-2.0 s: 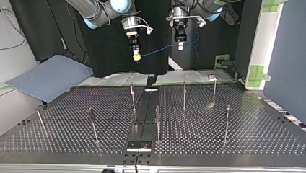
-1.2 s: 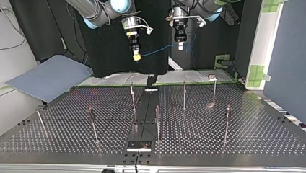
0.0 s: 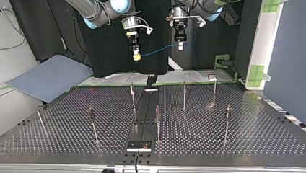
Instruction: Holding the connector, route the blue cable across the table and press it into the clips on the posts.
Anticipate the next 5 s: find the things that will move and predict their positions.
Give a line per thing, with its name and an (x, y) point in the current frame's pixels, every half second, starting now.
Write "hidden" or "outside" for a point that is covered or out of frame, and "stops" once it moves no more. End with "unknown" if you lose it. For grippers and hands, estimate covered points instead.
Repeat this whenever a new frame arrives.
blue cable with connector: (185, 45) (185, 45) (185, 45) (185, 45) (185, 45) (186, 45) (187, 44) (190, 43) (190, 47) (190, 52) (192, 57)
robot's left gripper: (180, 49) (180, 49) (180, 49) (180, 49) (180, 49) (180, 49) (182, 49) (186, 47) (185, 47) (182, 55) (191, 62)
robot's right gripper: (138, 57) (138, 57) (138, 57) (138, 57) (138, 57) (139, 53) (139, 53) (139, 53) (140, 56) (145, 66) (147, 72)

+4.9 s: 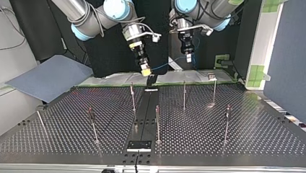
blue cable with connector: (191, 56) (196, 63) (202, 70) (212, 76) (222, 83) (226, 85) (224, 88) (225, 94) (228, 100) (228, 105) (227, 109)
robot's left gripper: (189, 61) (199, 68) (211, 78) (231, 90) (249, 91) (255, 92) (238, 95) (240, 102) (243, 107) (245, 113) (247, 119)
robot's right gripper: (147, 72) (151, 69) (159, 71) (162, 78) (166, 83) (168, 92) (171, 102) (176, 102) (180, 105) (180, 109) (177, 111)

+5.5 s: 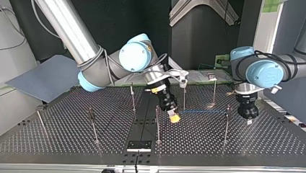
blue cable with connector: (227, 112) (227, 112) (224, 111) (223, 108) (222, 107) (222, 107) stops
robot's left gripper: (250, 124) (251, 124) (245, 118) (244, 106) (237, 100) (235, 96) (224, 99) (219, 106) (217, 115) stops

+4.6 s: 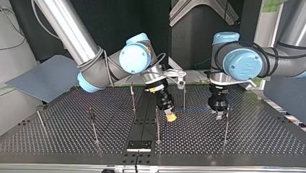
blue cable with connector: (220, 109) (221, 109) (221, 102) (220, 94) (218, 89) (216, 85) (213, 83) (212, 81) (210, 81) (208, 83) (208, 87)
robot's left gripper: (217, 116) (216, 115) (217, 105) (215, 96) (211, 91) (206, 86) (202, 77) (198, 75) (197, 74) (196, 78) (195, 84)
robot's right gripper: (172, 114) (172, 113) (173, 110) (173, 104) (171, 93) (167, 84) (167, 82) (164, 77) (161, 76) (158, 80) (155, 83)

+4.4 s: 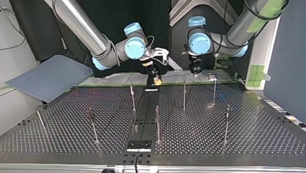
blue cable with connector: (208, 83) (208, 86) (207, 90) (207, 93) (207, 94) (207, 93) (206, 92) (204, 93) (203, 94) stops
robot's left gripper: (196, 77) (195, 82) (196, 90) (196, 95) (199, 96) (200, 90) (196, 83) (190, 81) (184, 75) (176, 78) (172, 83)
robot's right gripper: (159, 79) (156, 82) (154, 83) (149, 86) (147, 88) (147, 87) (147, 87) (147, 86) (147, 86) (143, 89) (142, 89)

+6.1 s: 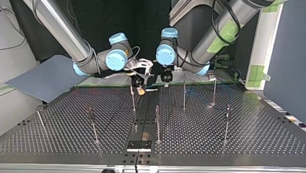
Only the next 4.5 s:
blue cable with connector: (201, 95) (200, 95) (200, 94) (200, 94) (198, 93) (197, 91) (195, 90) (197, 92) (197, 94) (197, 97)
robot's left gripper: (166, 85) (169, 85) (169, 84) (166, 87) (165, 89) (168, 91) (171, 97) (172, 104) (170, 108) (170, 113)
robot's right gripper: (143, 89) (143, 89) (143, 89) (143, 89) (141, 93) (136, 96) (127, 99) (123, 101) (124, 102) (122, 106)

